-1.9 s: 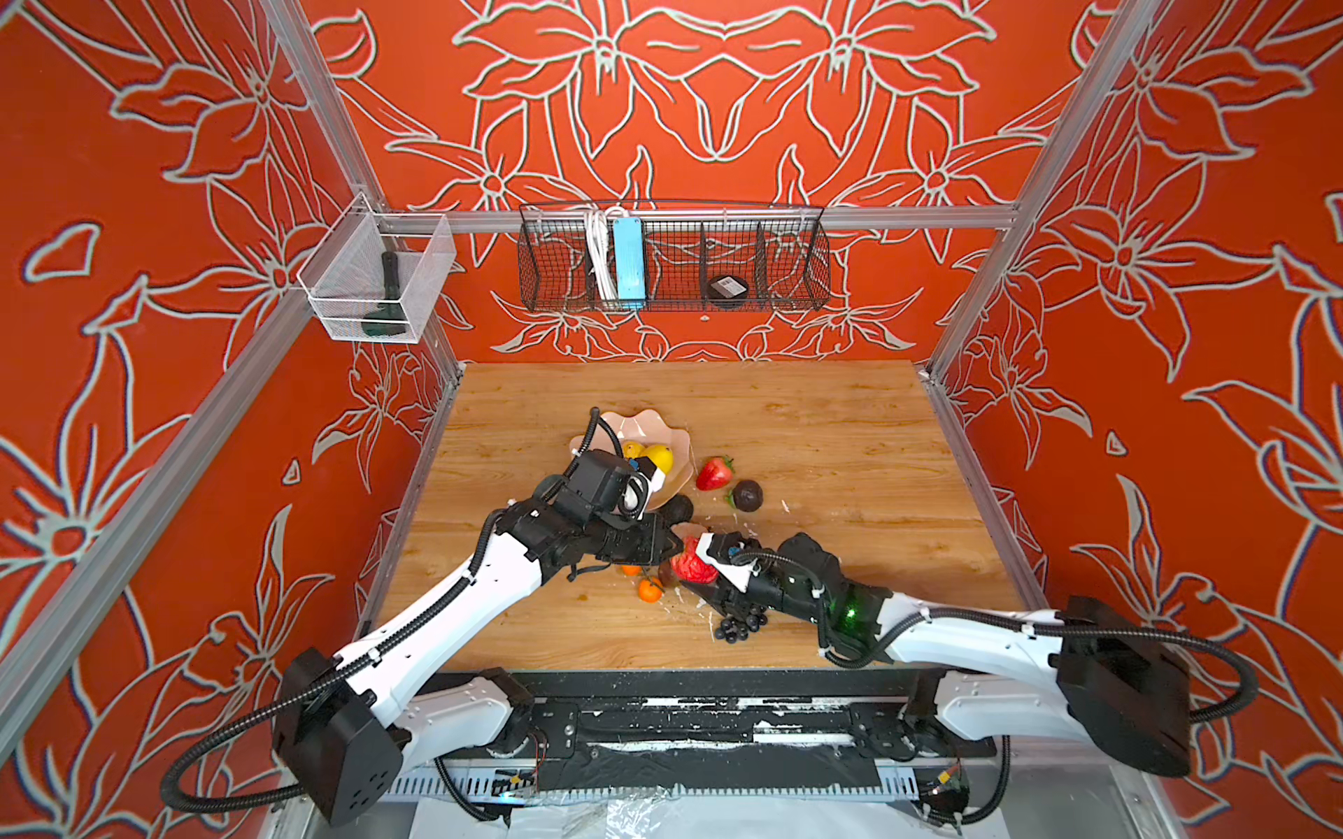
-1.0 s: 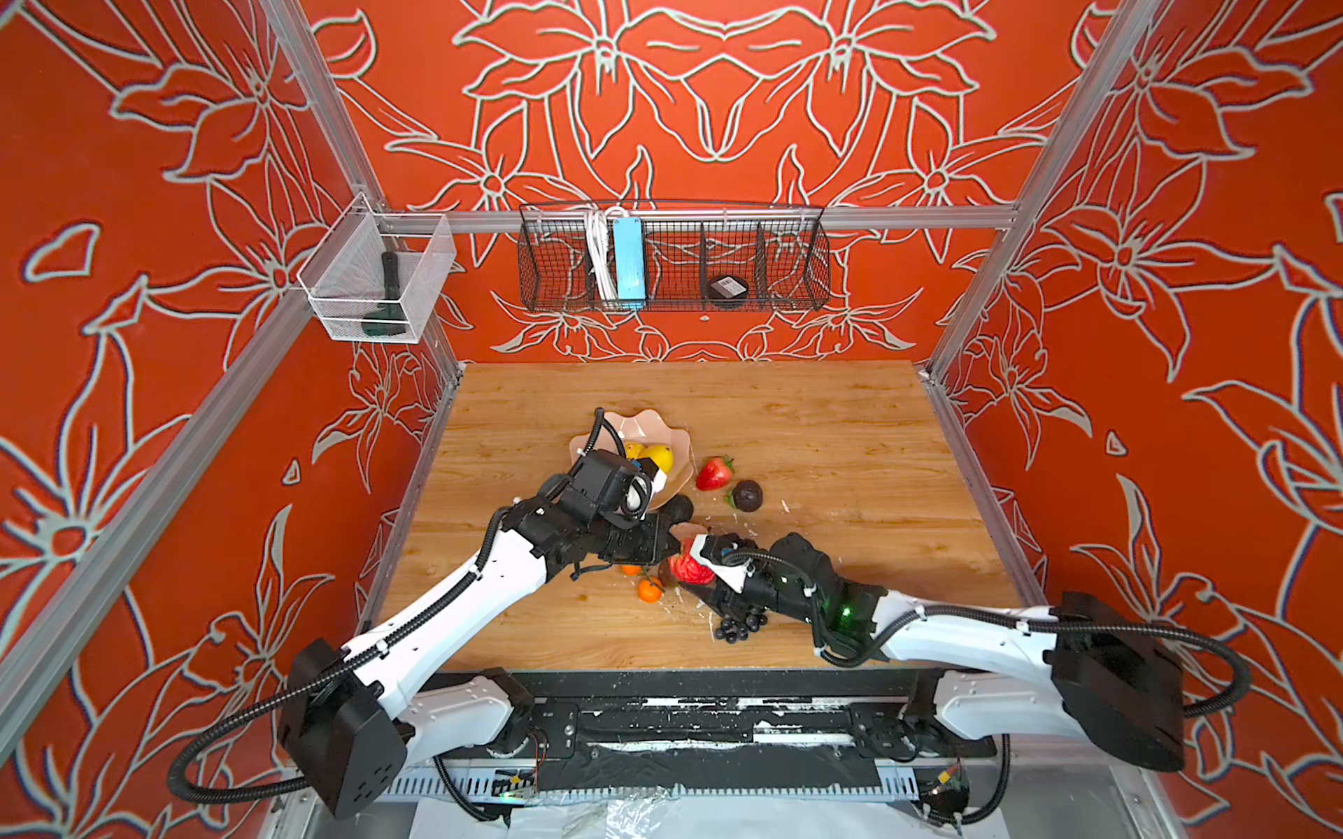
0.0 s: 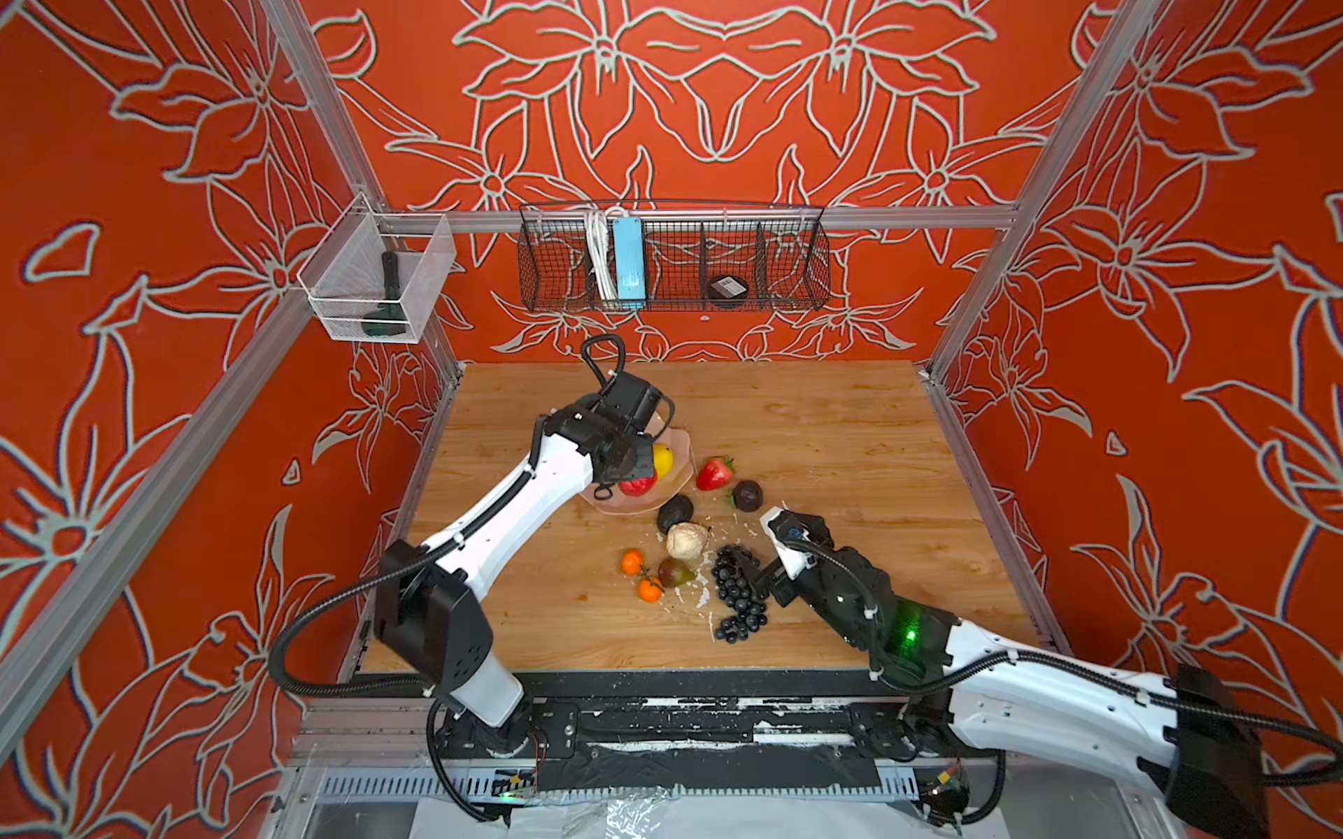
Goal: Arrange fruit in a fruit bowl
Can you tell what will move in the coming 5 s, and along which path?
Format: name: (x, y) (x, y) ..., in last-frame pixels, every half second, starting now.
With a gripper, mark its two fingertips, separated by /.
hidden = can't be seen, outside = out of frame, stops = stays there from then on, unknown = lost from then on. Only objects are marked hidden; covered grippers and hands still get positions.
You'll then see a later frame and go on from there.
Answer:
red apple: (636, 478) (602, 464) (602, 461) (606, 461) (609, 466) stops
left gripper: (648, 468)/(625, 478) (619, 453)/(592, 457) (621, 449)/(590, 451) (625, 447)/(592, 451) (632, 449)/(596, 451) (630, 445)/(596, 453) (623, 499)/(623, 522) (602, 538)/(602, 571) (587, 543)/(589, 583) stops
right gripper: (768, 554)/(755, 585) (789, 566)/(770, 594) (789, 566)/(772, 596) (789, 566)/(772, 596) (789, 566)/(770, 596) (789, 556)/(766, 575) (785, 518)/(770, 539) (732, 487)/(730, 515) (708, 465)/(708, 494) stops

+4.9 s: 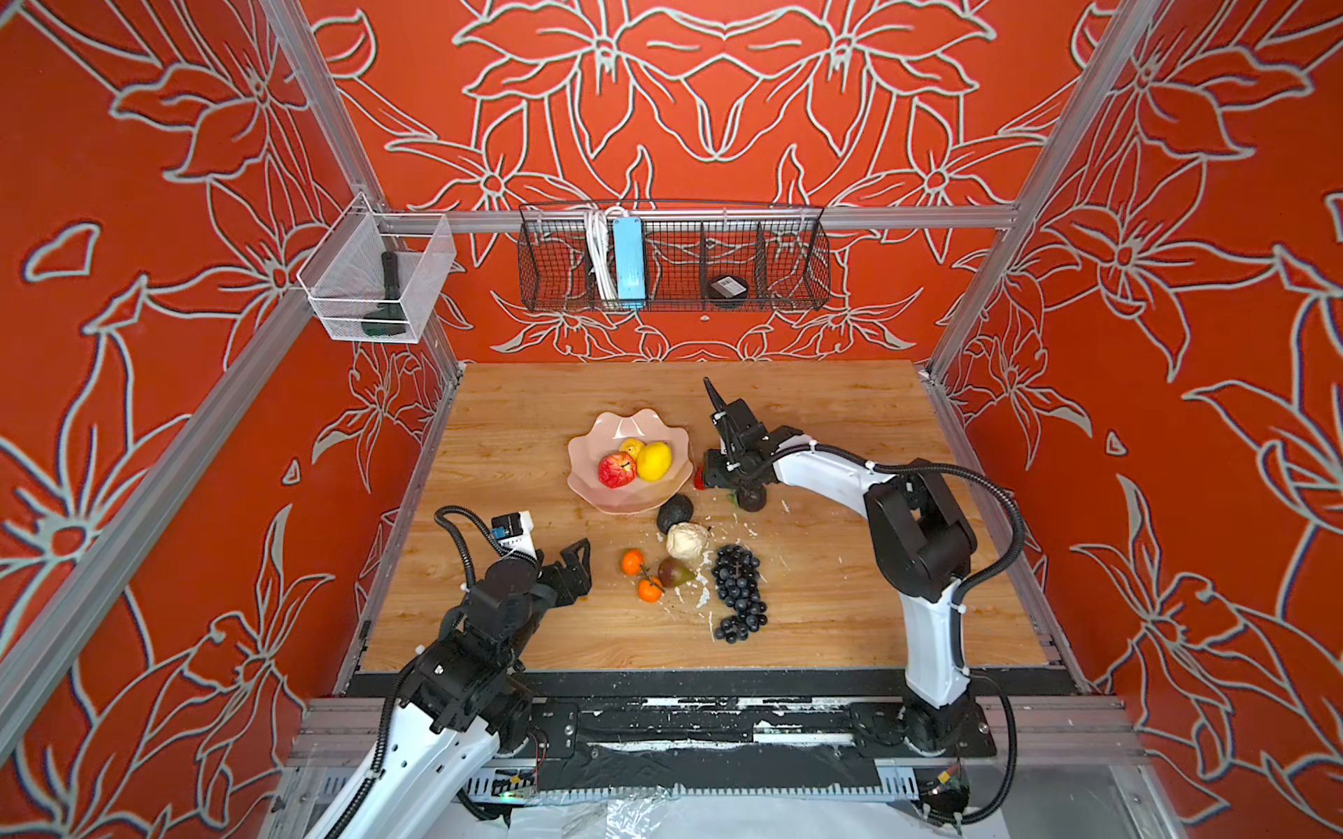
strawberry: (713, 474) (713, 474) (714, 474) (716, 474) hidden hidden hidden (726, 503) (714, 542) (698, 563) (695, 568)
left gripper: (585, 541)/(588, 583) (585, 541)/(589, 583) (586, 541)/(590, 583) (590, 541)/(592, 581) (590, 541)/(592, 581) (590, 541)/(592, 581) (595, 541)/(597, 581) (619, 541)/(616, 576) (661, 529)/(650, 563) (683, 533)/(669, 565) (689, 539)/(674, 571)
right gripper: (705, 457)/(707, 487) (701, 456)/(708, 484) (699, 456)/(710, 483) (701, 457)/(713, 485) (703, 458)/(715, 485) (706, 459)/(716, 485) (716, 454)/(725, 480) (721, 490)/(729, 520) (717, 535)/(713, 568) (705, 552)/(698, 584) (702, 554)/(693, 587)

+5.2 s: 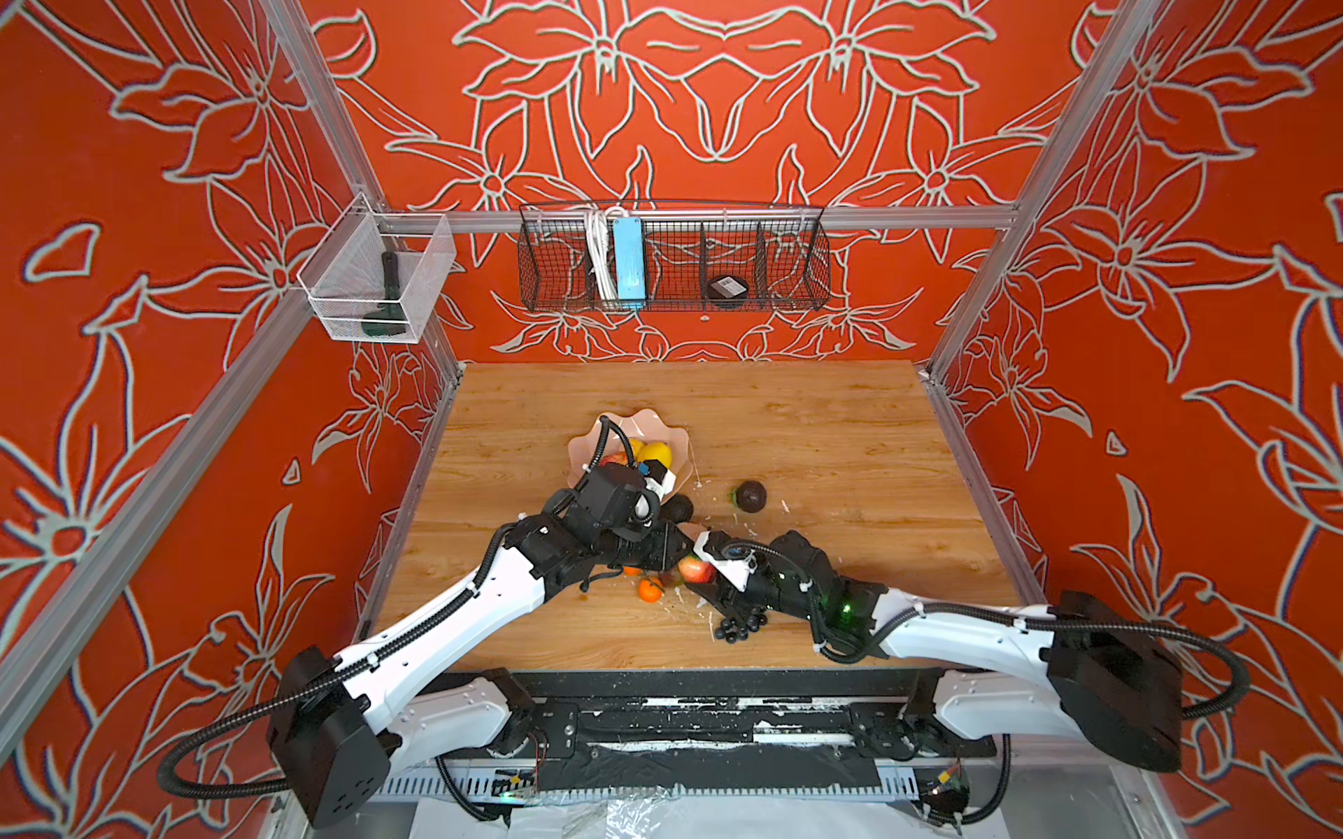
strawberry: (695, 568) (695, 571) (694, 570) (684, 555) (640, 489) (595, 447) (591, 434) (599, 434) (606, 434) (608, 443) (605, 445)
left gripper: (690, 541)/(676, 573) (693, 546)/(678, 575) (694, 548)/(678, 574) (683, 537)/(670, 561) (638, 474)/(632, 501) (605, 431)/(582, 455) (603, 417)/(574, 439) (611, 415)/(583, 436) (619, 413)/(592, 432) (621, 413)/(587, 434) (617, 414)/(581, 436)
right gripper: (701, 554)/(692, 587) (701, 554)/(692, 587) (702, 553)/(693, 588) (714, 551)/(705, 591) (758, 560)/(747, 591) (776, 562)/(762, 591) stops

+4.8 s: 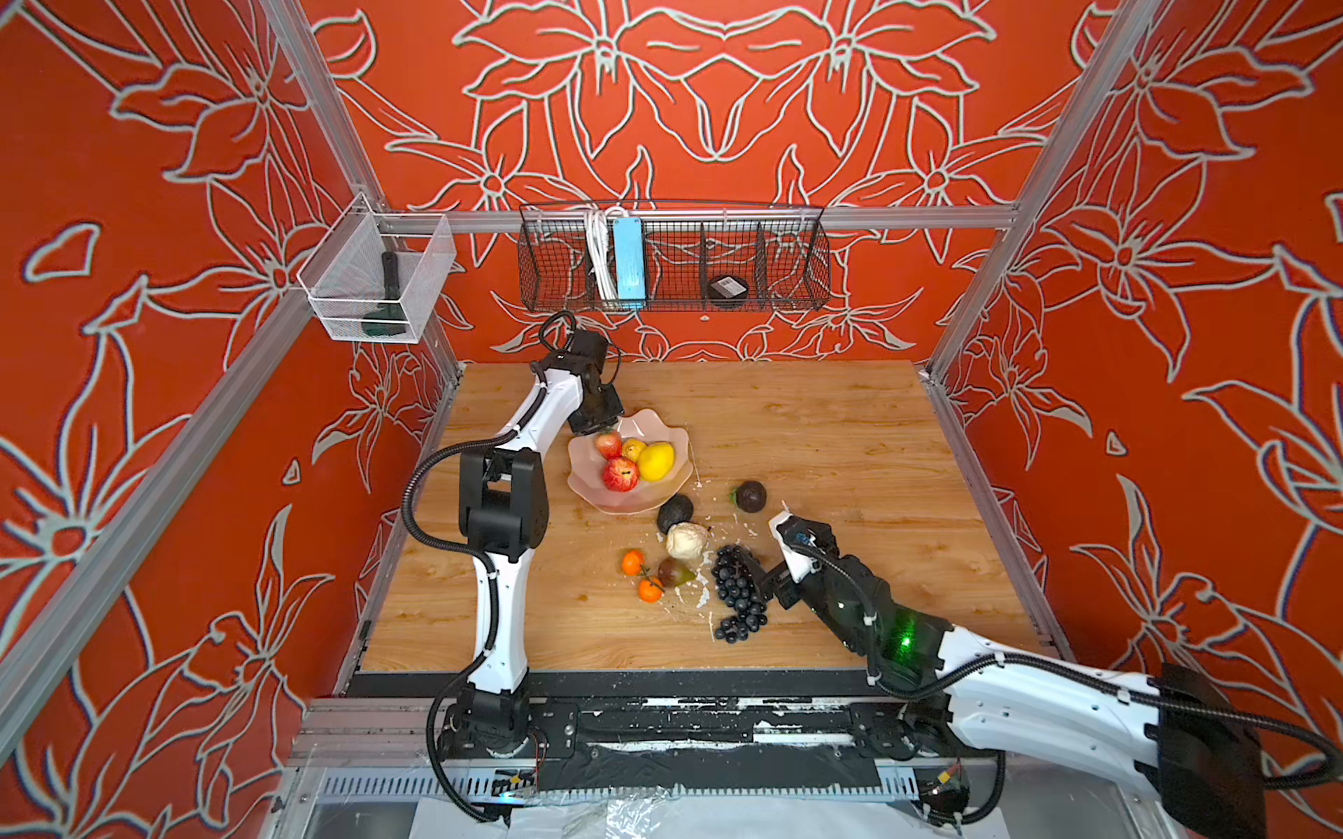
left gripper: (621, 413)/(585, 434) (610, 417)/(573, 440) (607, 457)/(589, 484) (601, 502)/(594, 531) (587, 529)/(585, 563) (574, 533)/(576, 573) stops
right gripper: (781, 562)/(768, 591) (779, 562)/(766, 591) (771, 555)/(760, 584) (748, 543)/(747, 572) (721, 520)/(730, 548) (671, 489)/(684, 515) (648, 480)/(664, 504) (640, 477)/(657, 501) stops

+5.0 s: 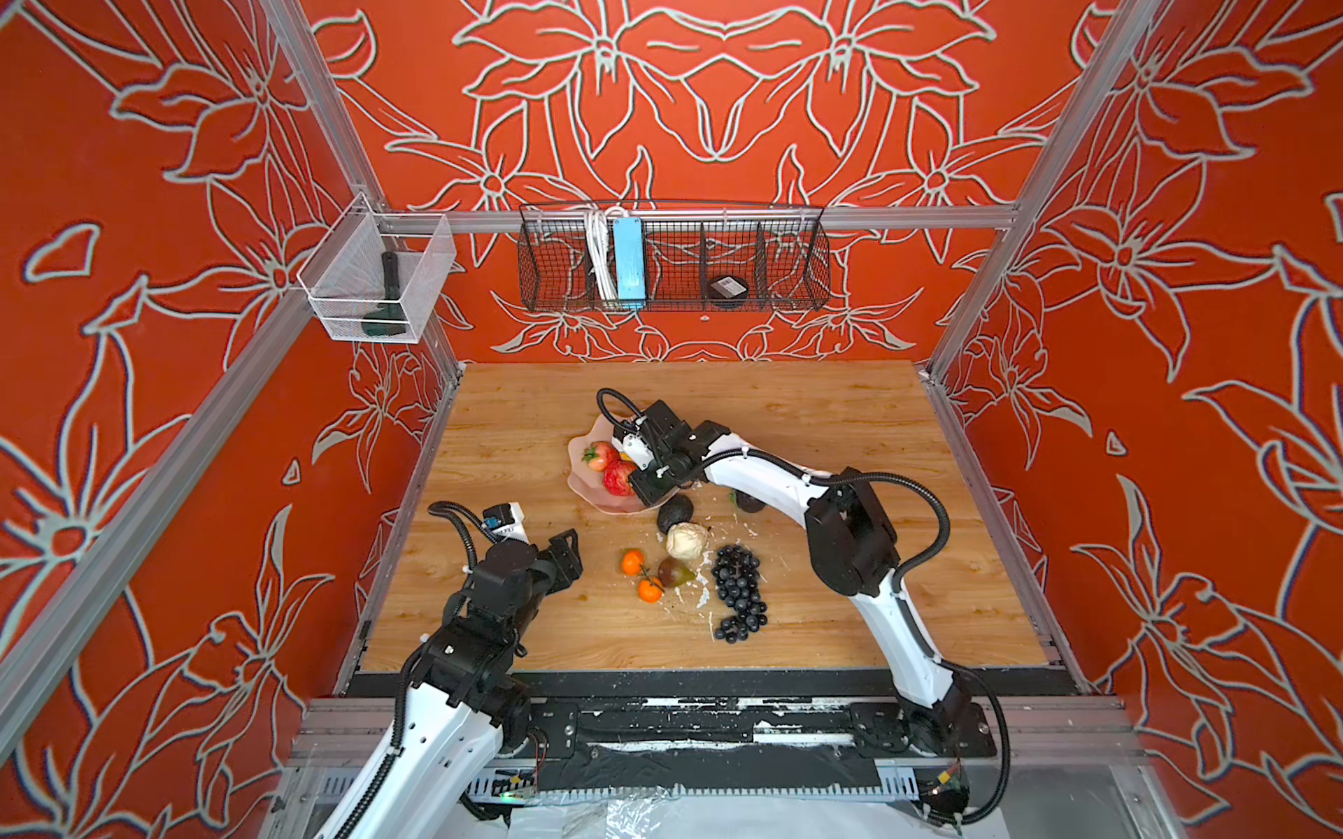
right gripper: (630, 476)/(646, 503) (625, 470)/(642, 495) (625, 472)/(642, 497) (621, 474)/(640, 499) (621, 475)/(640, 500) (618, 470)/(637, 495) (615, 465)/(634, 490) (615, 464)/(635, 489) (616, 464)/(636, 489) (655, 465)/(674, 492) (714, 470)/(733, 492)

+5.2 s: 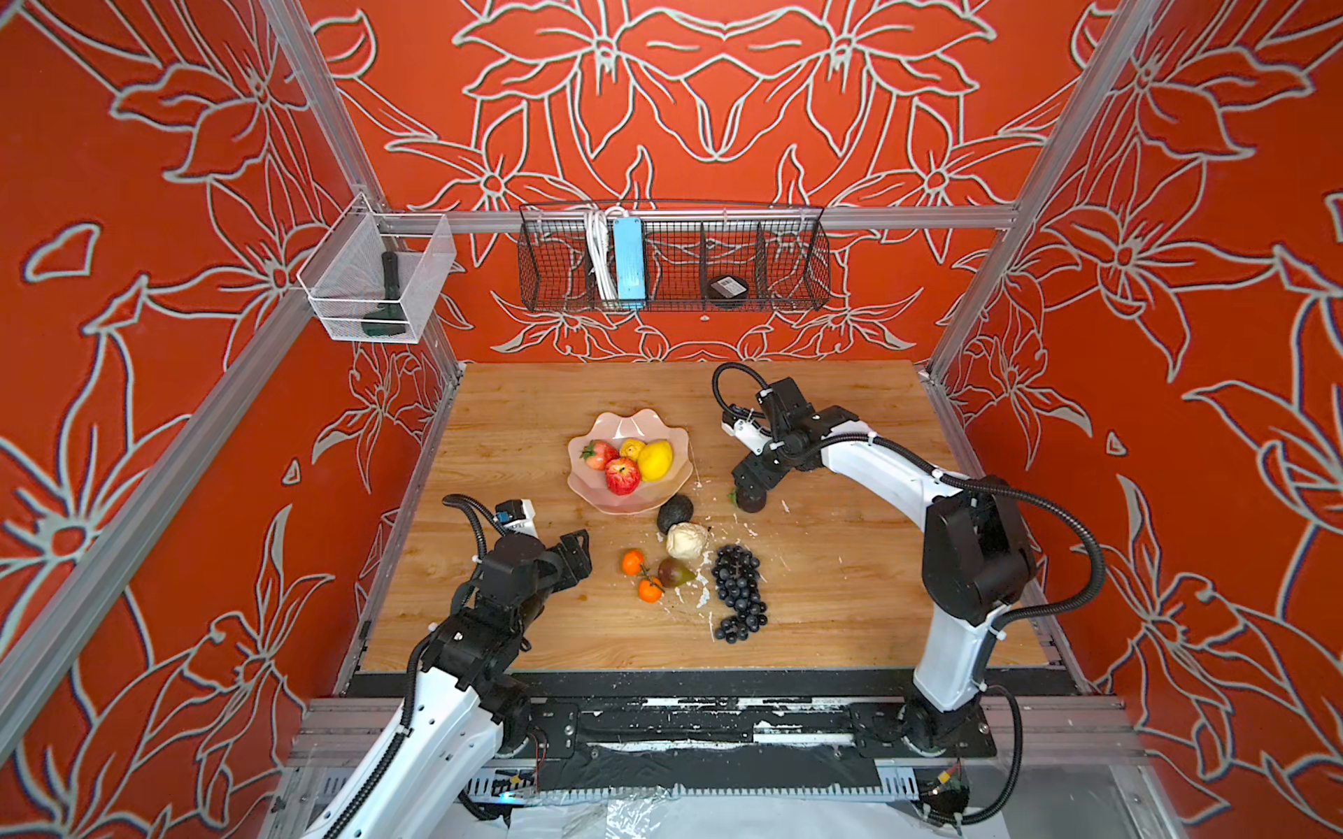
dark purple mangosteen: (749, 497) (749, 497) (749, 497) (748, 492) (742, 487) (724, 514) (700, 554) (691, 554) stops
left gripper: (585, 533)/(588, 571) (585, 533)/(588, 571) (585, 533)/(588, 571) (586, 533)/(588, 571) (597, 533)/(597, 570) (628, 533)/(619, 566) (658, 527)/(641, 559) (669, 534)/(648, 564) stops
right gripper: (734, 472)/(753, 491) (734, 490)/(755, 512) (734, 491)/(755, 514) (737, 485)/(755, 506) (734, 479)/(752, 504) (721, 503)/(735, 537) (702, 541)/(708, 575) (693, 541)/(699, 575) stops

